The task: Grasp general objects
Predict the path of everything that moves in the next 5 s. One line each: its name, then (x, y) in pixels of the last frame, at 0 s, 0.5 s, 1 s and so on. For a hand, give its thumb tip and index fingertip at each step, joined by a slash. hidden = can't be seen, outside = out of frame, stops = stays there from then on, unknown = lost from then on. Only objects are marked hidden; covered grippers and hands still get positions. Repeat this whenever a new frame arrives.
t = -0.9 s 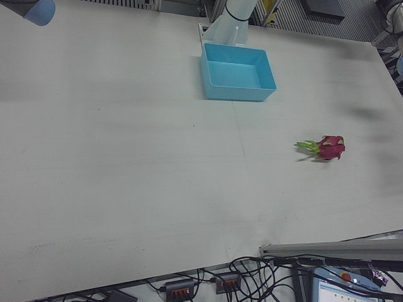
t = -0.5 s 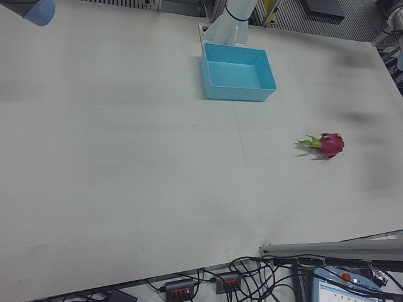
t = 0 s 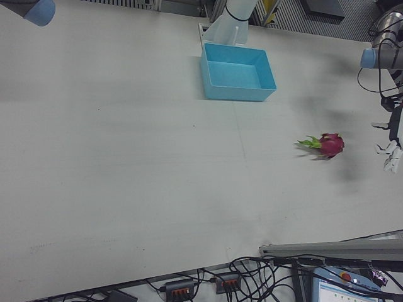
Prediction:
pink dragon fruit: (326, 145) (326, 145) (326, 145) (327, 144) (328, 144) (329, 143) (329, 139) (328, 127) (327, 115) (314, 92) (290, 59)
five-fingered robot hand: (372, 125)/(377, 146) (348, 126)/(342, 156) (336, 126)/(326, 158) (331, 126)/(320, 157) (327, 127)/(315, 156) (327, 128)/(320, 153) (328, 126)/(324, 148) (331, 118)/(325, 132) (335, 110)/(326, 117) (324, 90)/(314, 92) (301, 57)/(290, 57)

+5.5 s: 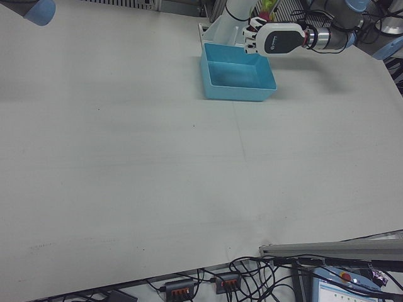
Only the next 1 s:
pink dragon fruit: (266, 25) (255, 49) (243, 73)
five-fingered robot hand: (277, 24)/(265, 21) (306, 55)/(299, 60) (336, 85)/(332, 99)

